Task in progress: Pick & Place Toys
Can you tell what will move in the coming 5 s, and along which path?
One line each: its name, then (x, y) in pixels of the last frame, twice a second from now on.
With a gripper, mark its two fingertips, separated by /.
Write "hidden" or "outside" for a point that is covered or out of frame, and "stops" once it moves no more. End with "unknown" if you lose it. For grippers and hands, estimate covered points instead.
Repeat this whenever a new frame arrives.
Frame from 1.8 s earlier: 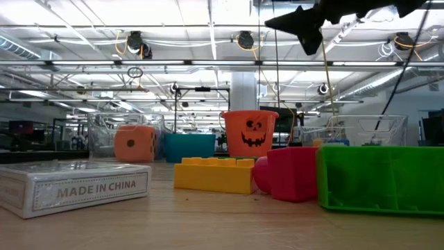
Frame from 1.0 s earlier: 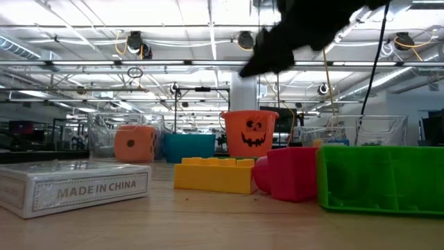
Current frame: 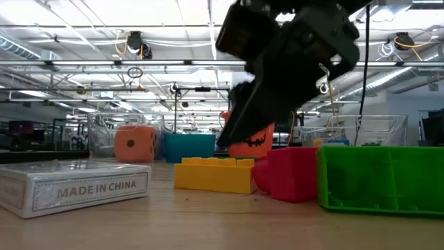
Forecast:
dark green toy block: (238, 166) (238, 166) (238, 166) (221, 146) (201, 32) hidden hidden hidden hidden hidden hidden
robot's right gripper: (235, 132)/(223, 140) (243, 159)/(230, 161) (253, 170)/(242, 169) (246, 166)/(241, 166) (191, 21)/(194, 37) outside outside outside outside outside outside

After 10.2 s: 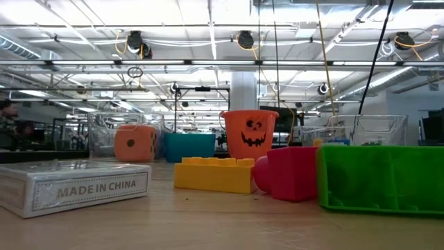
dark green toy block: hidden hidden hidden hidden (330, 43) (336, 86) (344, 109) (351, 124) (356, 142) (357, 146) (357, 146)
robot's right gripper: outside outside outside outside (316, 35)/(325, 36) (330, 93)/(339, 93) (339, 124)/(349, 125) (345, 135)/(356, 136) (345, 135)/(357, 136) (329, 125)/(343, 127) (285, 50)/(291, 63)

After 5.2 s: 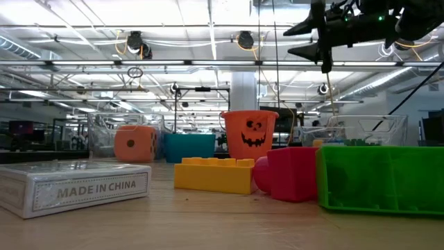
robot's right gripper: (284, 36)/(288, 51) (284, 35)/(288, 51) (284, 35)/(288, 51) (284, 35)/(288, 51) (284, 35)/(288, 51) (284, 36)/(288, 51) (284, 36)/(288, 51) (284, 36)/(288, 51) (284, 34)/(288, 50) outside outside

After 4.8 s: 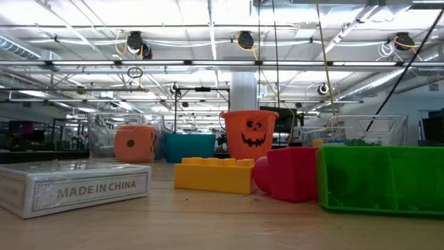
red toy block: (288, 174) (288, 174) (288, 174) (288, 174) (288, 174) (288, 174) (288, 174) (279, 173) (271, 171) stops
yellow toy brick: (214, 175) (214, 175) (214, 175) (214, 175) (214, 175) (214, 175) (214, 175) (209, 175) (203, 174) stops
robot's right gripper: outside outside outside outside/(178, 28) (180, 47)/(185, 73) (238, 96)/(229, 111) (301, 131)/(276, 139) (305, 152)/(291, 152) (288, 154)/(285, 152) (289, 115)/(289, 128) (277, 113)/(276, 121)

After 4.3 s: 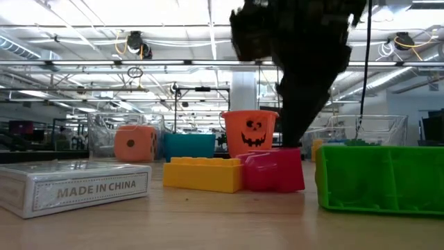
red toy block: (271, 171) (270, 171) (270, 171) (270, 171) (287, 168) (305, 165) (319, 162) stops
robot's right gripper: (293, 140)/(294, 148) (282, 112)/(282, 121) (265, 112)/(265, 119) (295, 159)/(294, 161) (341, 175)/(338, 174) (287, 85)/(292, 94) outside outside outside (247, 64)/(260, 72) (311, 146)/(329, 144)

